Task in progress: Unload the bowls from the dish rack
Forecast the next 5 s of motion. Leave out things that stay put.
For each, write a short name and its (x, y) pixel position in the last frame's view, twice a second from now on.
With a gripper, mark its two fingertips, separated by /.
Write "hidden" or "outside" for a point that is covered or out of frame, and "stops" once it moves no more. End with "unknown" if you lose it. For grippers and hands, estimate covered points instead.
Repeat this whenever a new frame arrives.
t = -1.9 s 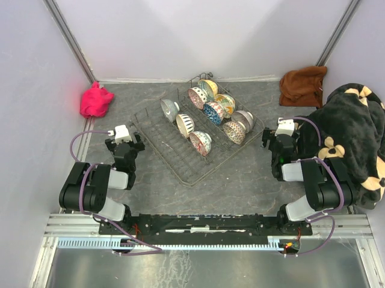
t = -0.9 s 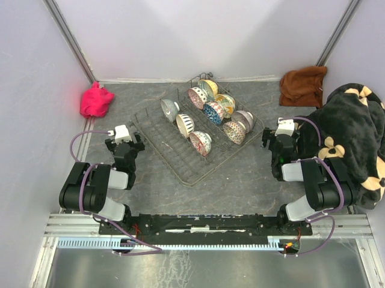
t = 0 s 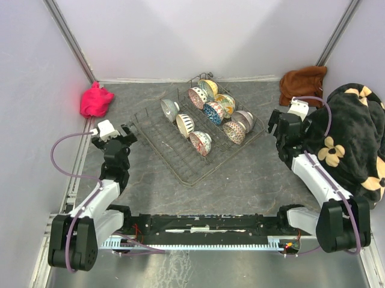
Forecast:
robot's left gripper: (107, 135)/(126, 127) (111, 131)/(129, 122) (119, 131)/(136, 124) (124, 133)/(141, 125) (139, 132)/(157, 126) (128, 132)/(147, 124) (112, 138)/(131, 126) (99, 144)/(116, 130) (98, 146)/(114, 132) (92, 151)/(107, 134) (88, 153)/(103, 136)
robot's right gripper: (273, 124)/(293, 130) (260, 120)/(279, 125) (243, 122)/(261, 123) (223, 131)/(243, 125) (217, 136)/(236, 127) (187, 152)/(202, 140) (164, 167)/(175, 155) (162, 167)/(168, 160) (166, 164)/(168, 162) (162, 163)/(162, 163) (158, 162)/(159, 162)

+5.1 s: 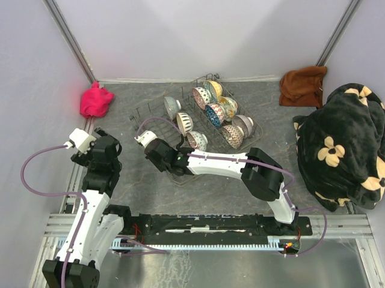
wire dish rack: (196, 130) (186, 134) (175, 141) stops
red patterned bowl: (197, 142) (188, 147) (177, 154) (176, 155) (176, 155) (176, 155) (176, 155) (176, 155) (177, 155) (177, 154) (177, 151)
brown lattice-patterned bowl: (232, 136) (223, 139) (213, 143) stops
mauve fine-lined bowl: (242, 126) (232, 129) (221, 133) stops
pale grey bowl: (172, 107) (161, 113) (148, 120) stops
white bowl with dark stripes: (184, 124) (175, 128) (162, 136) stops
dotted bowl with pink interior: (202, 98) (191, 101) (177, 107) stops
yellow bowl with teal interior: (212, 91) (202, 94) (188, 99) stops
zigzag bowl with blue interior: (215, 115) (205, 118) (193, 123) stops
orange floral bowl: (227, 108) (217, 111) (204, 115) stops
robot's left gripper: (88, 154)/(102, 136) (85, 155)/(100, 137) (85, 155)/(99, 137) (86, 155)/(100, 138) (85, 155)/(98, 137) (93, 150)/(108, 134) (104, 147)/(120, 132) stops
robot's right gripper: (158, 162)/(158, 162) (149, 169)/(149, 169) (138, 179)/(138, 178) (130, 188)/(139, 178) (134, 185)/(144, 173) (154, 157)/(166, 146) (170, 154)/(179, 144) (175, 151)/(180, 145) (179, 147)/(180, 146) (179, 146)/(180, 145) (181, 144)/(181, 144)

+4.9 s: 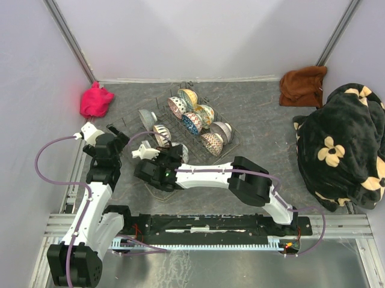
red patterned bowl: (177, 154) (175, 146) (209, 107) (235, 93) (241, 90) (236, 94) (233, 97) stops
robot's left gripper: (105, 146)/(120, 132) (105, 146)/(120, 132) (112, 144)/(128, 132) (114, 140)/(129, 129) (115, 139)/(131, 128) stops
robot's right gripper: (180, 145)/(180, 145) (183, 137)/(183, 137) (227, 97)/(227, 97) (258, 80)/(258, 80) (251, 98)/(252, 98) (245, 99)/(246, 99) (242, 101)/(242, 101) (238, 98)/(244, 100) (240, 95)/(251, 99) (208, 104)/(221, 100) (201, 139)/(211, 131)

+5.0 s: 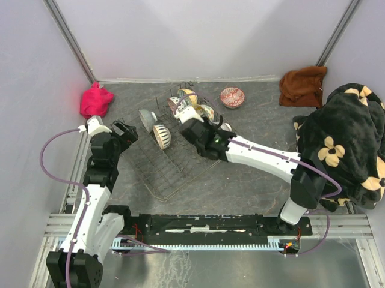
brown lattice-patterned bowl: hidden (212, 144) (212, 144) (211, 143) hidden hidden (220, 82) (231, 80) (234, 83) (232, 88) (231, 90)
robot's right gripper: (201, 137)/(211, 129) (209, 144)/(215, 138) (214, 140)/(215, 139) (215, 138)/(215, 137) (213, 137)/(213, 137) (213, 124)/(213, 124) (234, 85)/(234, 85) (243, 79)/(243, 79) (244, 86)/(244, 86) (242, 91)/(242, 91) (241, 93)/(241, 93)

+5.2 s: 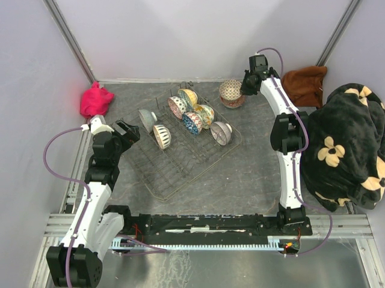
robot's right gripper: (242, 93)/(242, 93) (242, 95)/(242, 95) (241, 97)/(242, 97) (239, 95)/(243, 97) (240, 94)/(246, 96) (240, 98)/(249, 100) (213, 118)/(223, 114) (219, 129)/(226, 125) (223, 129)/(227, 126) (226, 129)/(227, 127) (227, 128)/(228, 128)

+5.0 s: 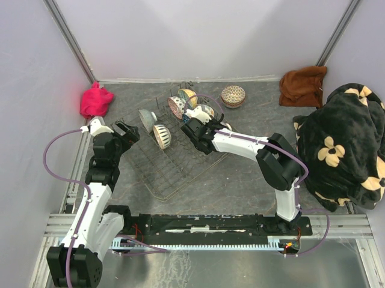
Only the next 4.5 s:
mauve fine-lined bowl: (221, 133) (221, 133) (224, 128) hidden hidden hidden (235, 85) (234, 86) (234, 88) (233, 90)
robot's right gripper: (227, 128)/(228, 128) (227, 129)/(227, 128) (230, 124)/(230, 123) (227, 111)/(227, 111) (227, 110)/(227, 110) (238, 90)/(238, 90) (242, 85)/(242, 85) (245, 87)/(245, 87) (244, 90)/(244, 90) (244, 92)/(244, 92)

